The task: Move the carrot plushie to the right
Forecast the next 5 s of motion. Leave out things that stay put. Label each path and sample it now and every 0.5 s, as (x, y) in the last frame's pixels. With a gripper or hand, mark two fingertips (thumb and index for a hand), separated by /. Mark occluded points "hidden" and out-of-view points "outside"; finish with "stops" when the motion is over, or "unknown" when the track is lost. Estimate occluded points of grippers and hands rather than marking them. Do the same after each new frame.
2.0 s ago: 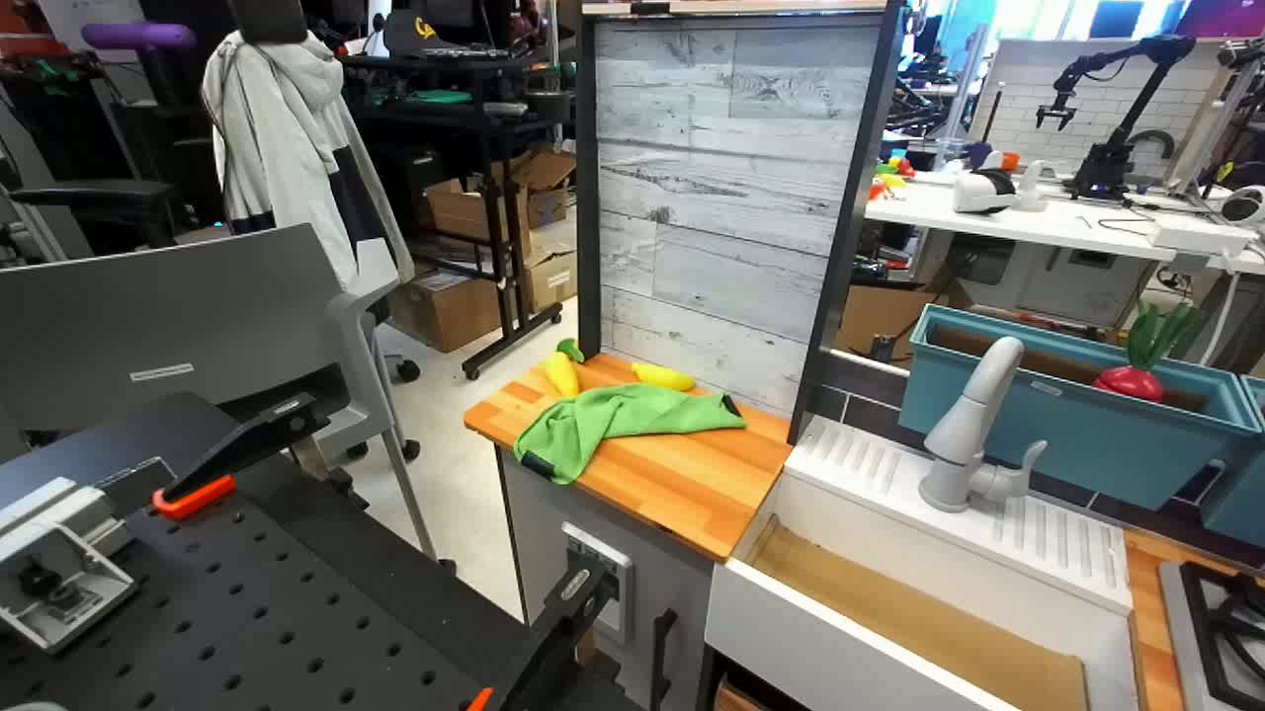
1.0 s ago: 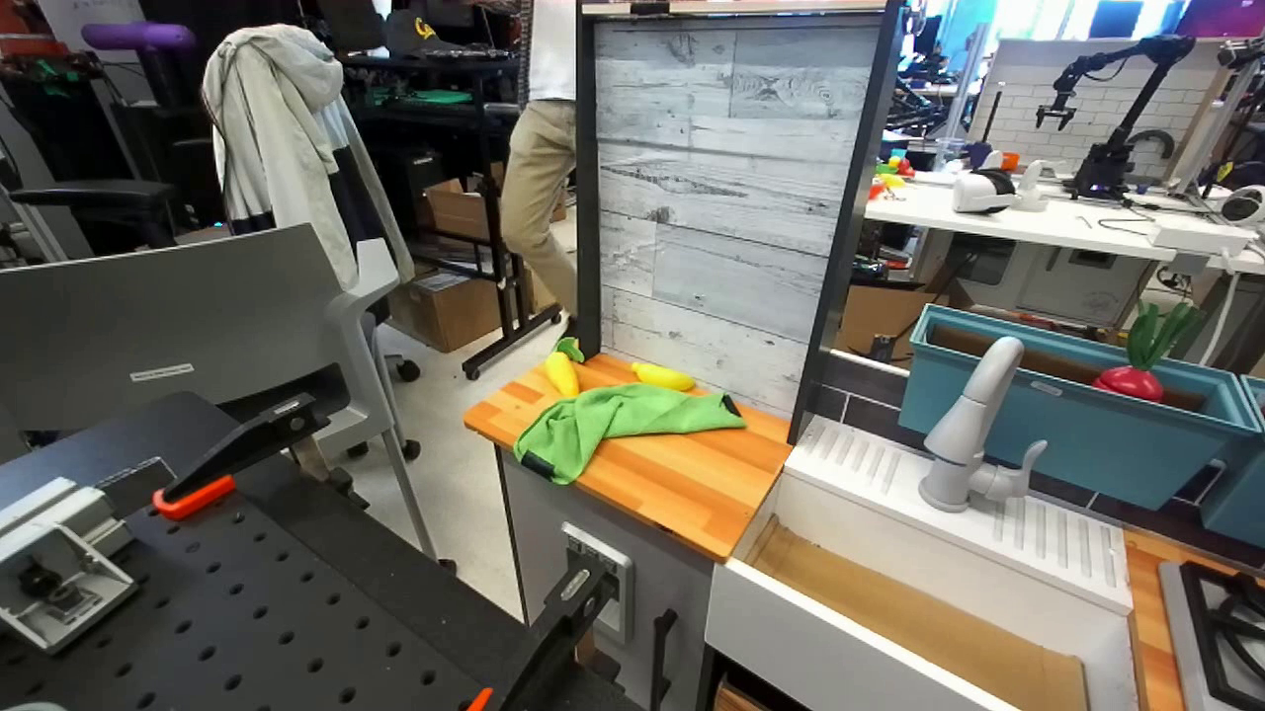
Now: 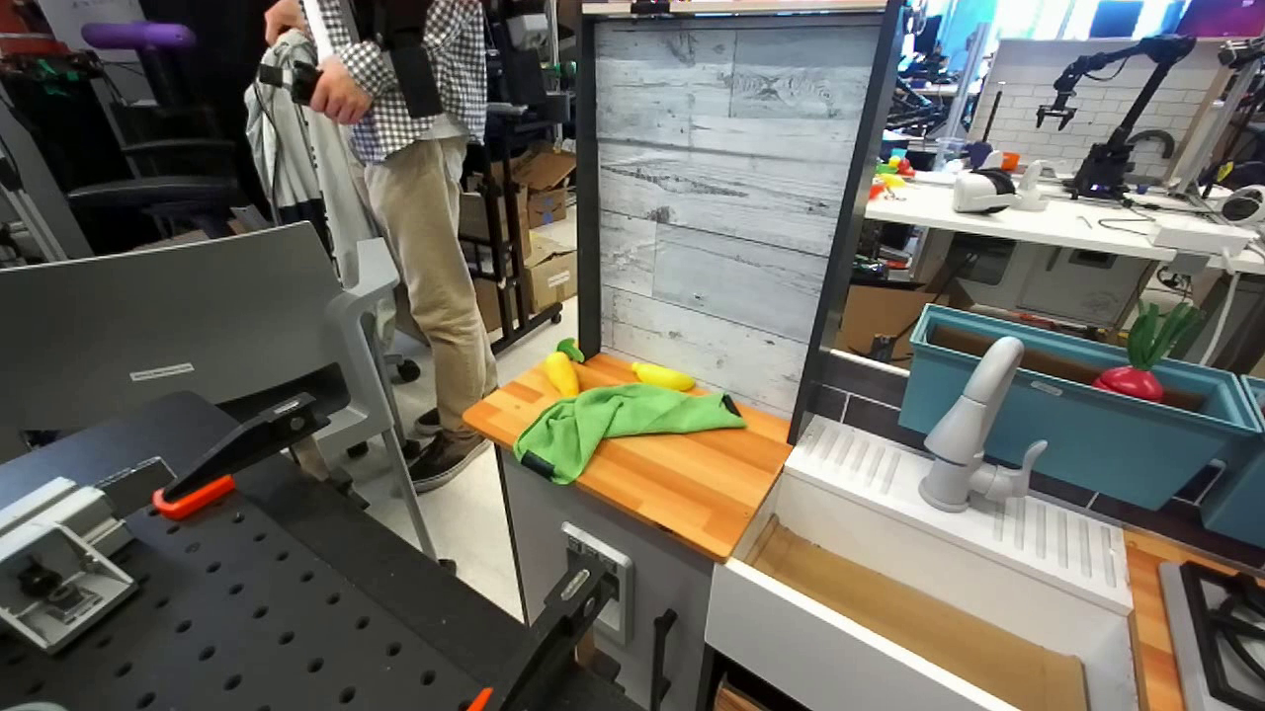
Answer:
gray plastic chair: (208, 375) (208, 375) (208, 375) (204, 375) (195, 382) (179, 390) (178, 389) (149, 398) (130, 405) stops
office chair with white jacket: (277, 207) (283, 214) (283, 217) (283, 217) (281, 217) (277, 217) (273, 217) (255, 221) (230, 226) (206, 233) (185, 237)
black laptop with stickers: hidden hidden hidden (99, 280) (159, 251) (140, 203) (134, 170) (158, 159) (158, 169) (158, 179) (148, 198)
black handheld controller: (294, 81) (212, 34) hidden hidden (223, 53) hidden hidden hidden hidden hidden hidden
human hand on the left: (289, 34)/(269, 43) (233, 10)/(229, 24) outside outside (237, 51)/(243, 81) outside outside outside outside outside outside
human hand on the right: (316, 73)/(314, 109) (228, 52)/(229, 92) (150, 241)/(158, 261) (180, 252)/(191, 266) (267, 156)/(244, 204) (257, 96)/(225, 151) (245, 47)/(223, 99) (293, 59)/(281, 83) outside outside (255, 81)/(238, 111)
gripper: (531, 104)/(436, 117) (532, 108)/(439, 126) (537, 161)/(453, 177) (542, 239)/(466, 245) (553, 304)/(481, 306) (578, 338)/(509, 341) (594, 354)/(528, 359) (584, 357)/(522, 366) (586, 364)/(525, 377) stops

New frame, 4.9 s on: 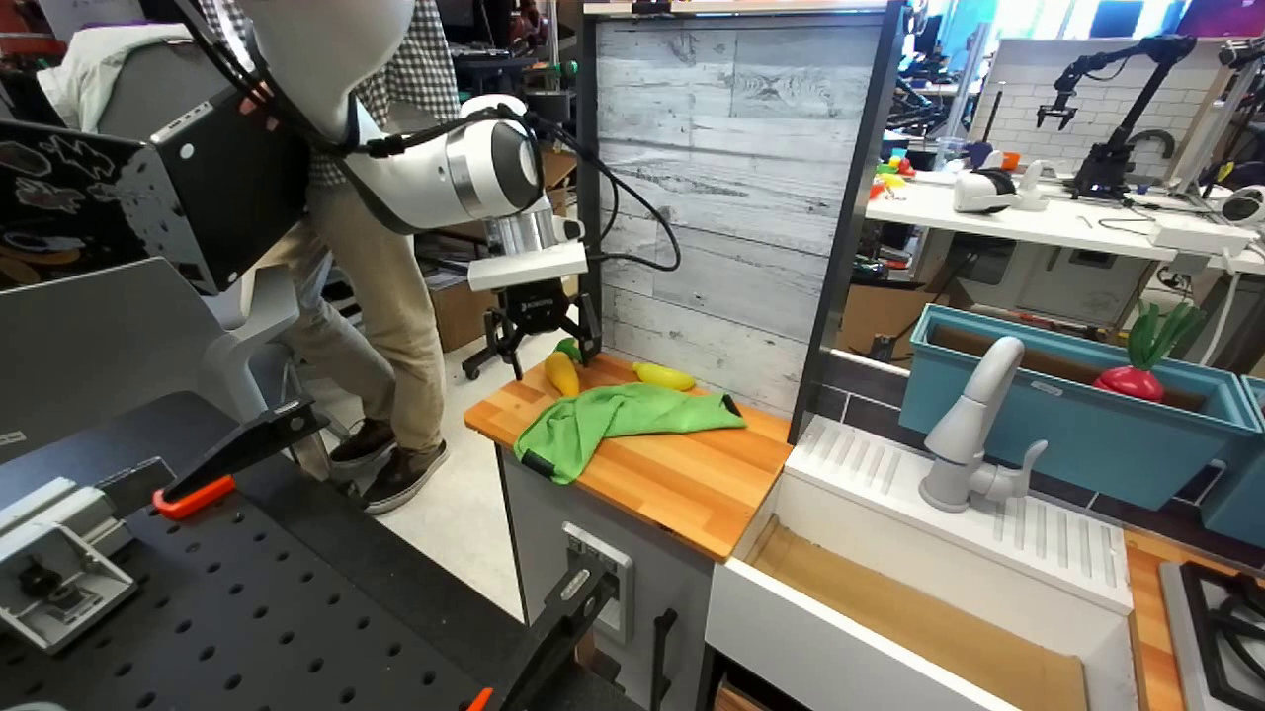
carrot plushie: (563, 369) (563, 369) (557, 369) (557, 369) (544, 369) (538, 358) (580, 364) (640, 392) (683, 433) (695, 460) (698, 467)
gray plastic chair: (126, 405) (121, 409) (95, 417) (69, 426) (44, 434) (40, 434) (31, 443) (96, 416) (211, 378) (292, 359) (335, 349)
office chair with white jacket: (186, 237) (182, 239) (198, 239) (235, 241) (249, 241) stops
black laptop with stickers: (150, 198) (137, 203) (115, 213) (85, 213) (83, 243) (113, 245) (87, 238) (88, 234) (101, 236) (104, 243) (107, 251)
human hand on the left: outside outside outside outside outside (57, 213)/(61, 245) (55, 202)/(52, 226) (50, 199)/(43, 228) (43, 202)/(39, 239) (34, 203)/(34, 238) (26, 198)/(21, 230)
human hand on the right: (257, 83)/(241, 111) (246, 70)/(217, 116) (221, 75)/(192, 134) (184, 77)/(175, 134) (206, 158)/(196, 200) (239, 171)/(247, 205) (147, 277)/(176, 310) (211, 303)/(249, 322) (363, 263)/(396, 273) (375, 237)/(401, 253) (251, 236)/(268, 262)
gripper: (585, 365)/(525, 378) (585, 380)/(529, 389) (571, 391)/(545, 395) (566, 393)/(558, 394) (551, 392)/(543, 393) (544, 379)/(536, 381) (580, 378)/(570, 379) (649, 416)/(639, 415) (688, 457)/(678, 454) (691, 497)/(681, 493) (713, 496)/(671, 482)

